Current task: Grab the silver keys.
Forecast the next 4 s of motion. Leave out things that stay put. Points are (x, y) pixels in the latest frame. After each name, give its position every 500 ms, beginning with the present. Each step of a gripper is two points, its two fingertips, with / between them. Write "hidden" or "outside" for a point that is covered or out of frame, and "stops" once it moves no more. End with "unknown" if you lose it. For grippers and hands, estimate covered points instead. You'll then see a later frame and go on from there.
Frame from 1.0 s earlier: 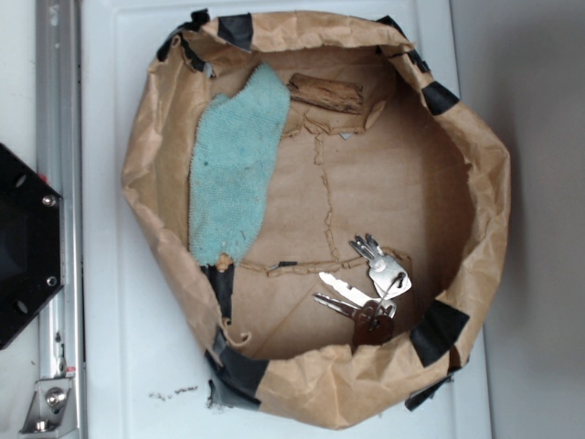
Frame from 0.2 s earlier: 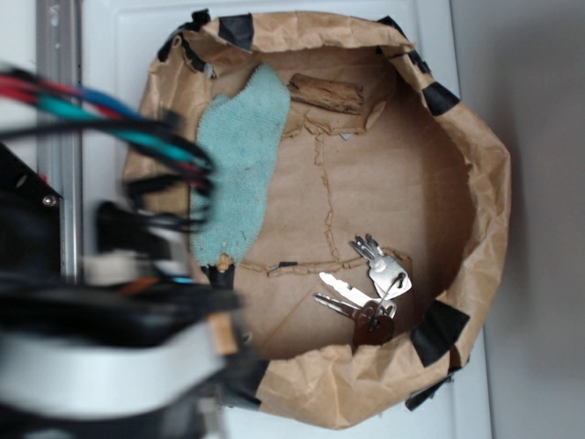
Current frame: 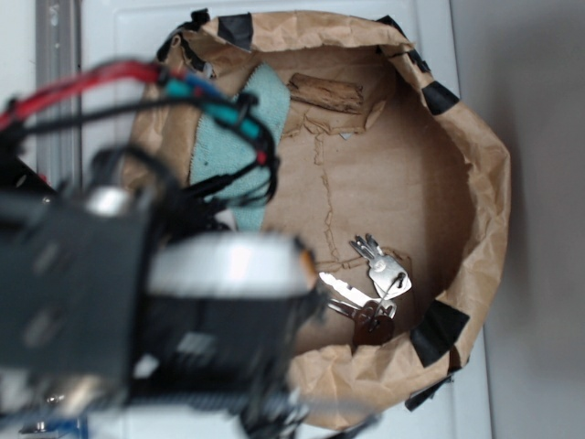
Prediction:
robot's right gripper: (229, 252)/(272, 359) (203, 191)/(272, 258) (229, 198)/(295, 254) (261, 241)/(325, 300) (326, 236)/(394, 290) (332, 267)/(399, 322) (349, 289)/(410, 345) (369, 309)/(403, 339) (371, 289)/(389, 305)

